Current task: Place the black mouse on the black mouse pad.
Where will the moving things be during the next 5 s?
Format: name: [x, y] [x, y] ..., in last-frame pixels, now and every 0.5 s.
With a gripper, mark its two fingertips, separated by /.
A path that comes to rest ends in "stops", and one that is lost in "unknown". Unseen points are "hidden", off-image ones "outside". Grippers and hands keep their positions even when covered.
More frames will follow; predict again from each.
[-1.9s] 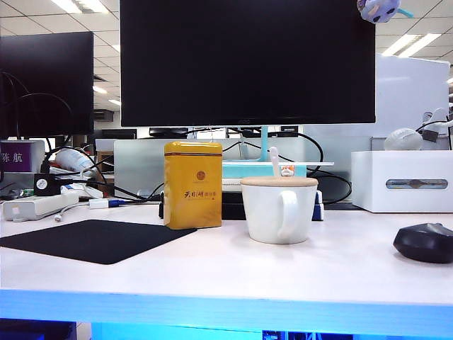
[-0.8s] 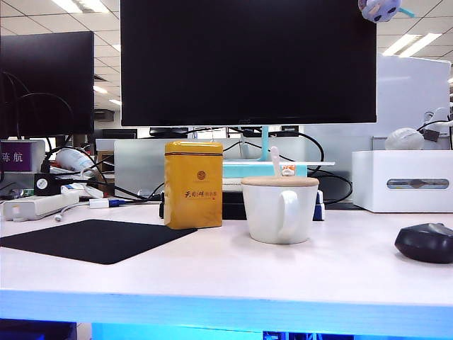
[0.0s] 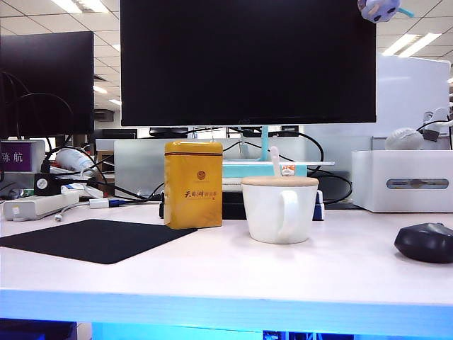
black computer mouse: [427, 243] [427, 243] [427, 243] [427, 243] [427, 243] [429, 243] [434, 244] [436, 244] [431, 228] [389, 165] [306, 57]
robot's right gripper: outside [437, 82]/[440, 83] [431, 156]/[435, 157] [401, 159]/outside [394, 198]/outside [396, 224]/outside [400, 238]/outside [415, 243]/outside [416, 245]/outside [380, 155]/[429, 162] [292, 22]/[322, 45]

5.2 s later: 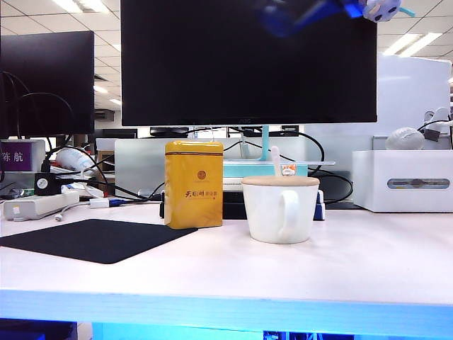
black computer mouse: [277, 19] [190, 57] [140, 117] [100, 174] [102, 211] [100, 214] [96, 225] stops
robot's right gripper: [259, 3]/[287, 31] [162, 36]/[190, 68] [118, 107]/[152, 126] [73, 161]/[112, 172] [78, 203]/[116, 209] [65, 197]/[123, 207] [58, 151]/[114, 164] outside outside outside outside

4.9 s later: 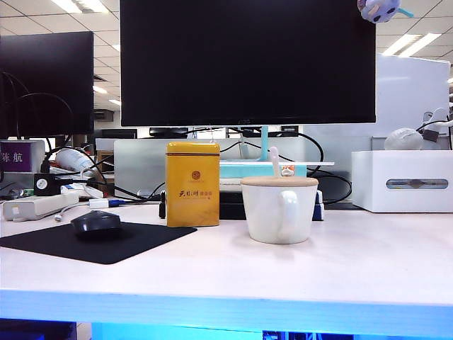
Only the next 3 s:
robot's right gripper: outside [402, 35]/[405, 35] [415, 181]/[417, 180] [432, 213]/[435, 212] [432, 190]/[435, 189] outside outside

